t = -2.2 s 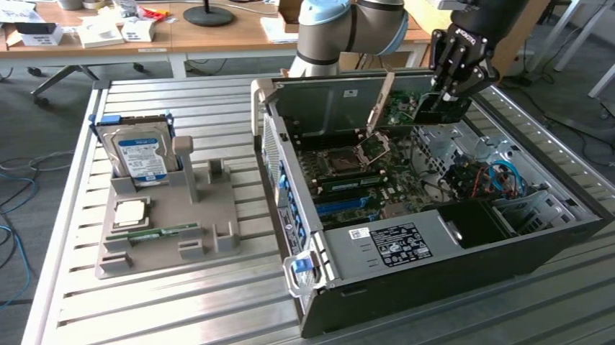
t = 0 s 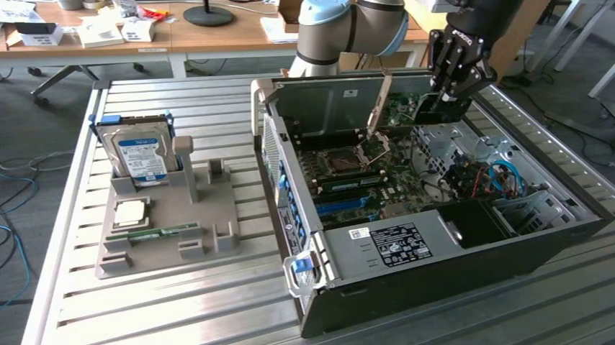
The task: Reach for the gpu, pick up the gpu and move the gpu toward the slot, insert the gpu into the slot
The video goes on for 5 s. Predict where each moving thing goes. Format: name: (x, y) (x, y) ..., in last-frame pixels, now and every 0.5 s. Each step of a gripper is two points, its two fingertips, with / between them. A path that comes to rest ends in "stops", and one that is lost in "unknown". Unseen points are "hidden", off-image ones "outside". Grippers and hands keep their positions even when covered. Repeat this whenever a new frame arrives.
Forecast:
graphics card: (418, 107) (416, 108) (413, 108) (411, 109) (409, 109) (409, 109) (408, 109) (408, 110) (406, 115) (404, 119) (402, 122)
gripper: (432, 103)/(438, 109) (431, 103)/(436, 110) (427, 104)/(432, 110) (424, 104)/(429, 111) (424, 104)/(429, 111) (423, 104)/(429, 111) (423, 104)/(429, 111) (423, 105)/(428, 112) (421, 109)/(426, 116) (419, 114)/(424, 120) (417, 117)/(422, 124)

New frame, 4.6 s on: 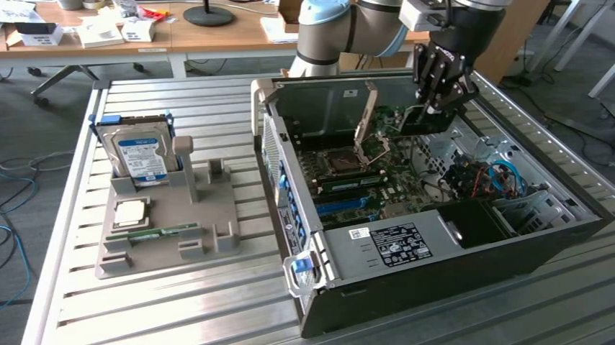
graphics card: (404, 120) (402, 122) (401, 125) (400, 127) (398, 129) (396, 130) (393, 131) (390, 131) (386, 132) (383, 133) (381, 135)
gripper: (419, 114)/(423, 121) (417, 118)/(422, 124) (415, 121)/(420, 127) (414, 123)/(419, 129) (413, 124)/(418, 131) (410, 125)/(415, 132) (408, 125)/(413, 132) (405, 126)/(409, 133) (401, 127)/(406, 134) (397, 128)/(402, 135) (395, 128)/(399, 135)

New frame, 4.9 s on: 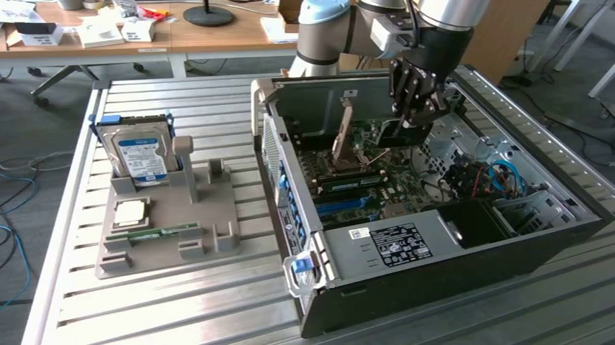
graphics card: (381, 134) (381, 136) (382, 138) (383, 140) (383, 141) (383, 142) (383, 143) (383, 146) (382, 150) (381, 153) (379, 156)
gripper: (395, 128)/(400, 135) (395, 128)/(399, 135) (396, 131)/(401, 137) (399, 134)/(404, 141) (399, 135)/(404, 142) (399, 135)/(404, 142) (399, 137)/(404, 144) (397, 141)/(402, 148) (396, 145)/(400, 152) (395, 148)/(399, 155) (393, 152)/(397, 159)

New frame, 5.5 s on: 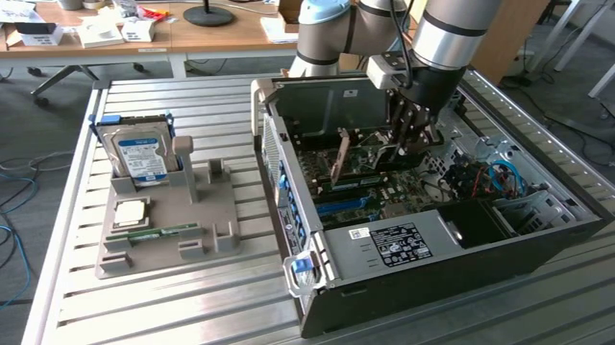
graphics card: (378, 158) (377, 160) (376, 162) (375, 165) (372, 166) (369, 167) (367, 168) (364, 169) stops
gripper: (392, 154)/(396, 161) (391, 154)/(396, 161) (390, 158)/(394, 165) (389, 161)/(393, 168) (388, 163)/(392, 170) (386, 163)/(390, 170) (380, 164)/(384, 171) (377, 165)/(381, 172) stops

